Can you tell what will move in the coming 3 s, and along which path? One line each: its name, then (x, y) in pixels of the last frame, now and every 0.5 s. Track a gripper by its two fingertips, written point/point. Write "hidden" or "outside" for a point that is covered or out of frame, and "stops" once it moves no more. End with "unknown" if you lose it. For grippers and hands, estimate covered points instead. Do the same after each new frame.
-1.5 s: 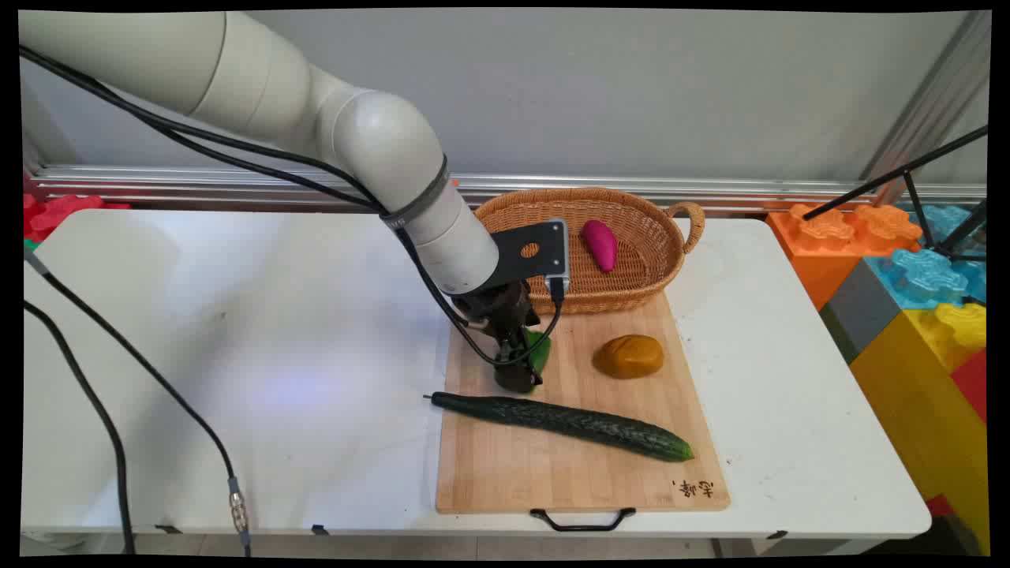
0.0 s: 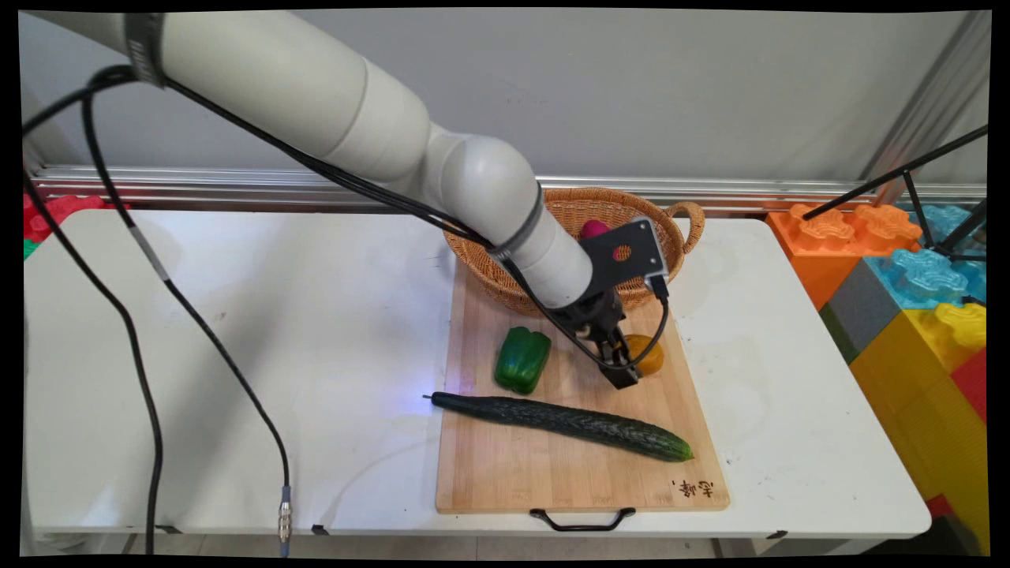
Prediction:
yellow-brown potato: (628, 357) (628, 354) (639, 327) (645, 272) (616, 231) (573, 222) (560, 222)
black robot gripper: (628, 383)/(619, 334) (629, 374)/(623, 337) (643, 344)/(637, 312) (652, 286)/(645, 258) (627, 242)/(618, 217) (586, 233)/(577, 211) (574, 234)/(565, 211)

